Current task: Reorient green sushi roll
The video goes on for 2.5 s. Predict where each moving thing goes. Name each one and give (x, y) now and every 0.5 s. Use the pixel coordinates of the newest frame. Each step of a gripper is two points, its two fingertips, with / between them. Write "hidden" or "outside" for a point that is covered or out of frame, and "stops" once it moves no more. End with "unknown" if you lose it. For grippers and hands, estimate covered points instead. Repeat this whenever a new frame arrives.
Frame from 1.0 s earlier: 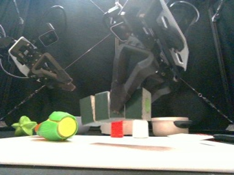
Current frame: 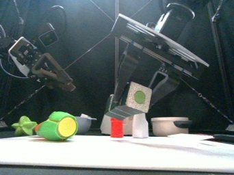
green sushi roll: (127, 102) (131, 97) (129, 110) (128, 121) (125, 125) (122, 130)
right gripper: (114, 103)/(139, 113) (113, 101)/(141, 111) (110, 116)/(143, 124) (110, 125)/(141, 133) (107, 127)/(142, 135) (103, 129)/(143, 137)

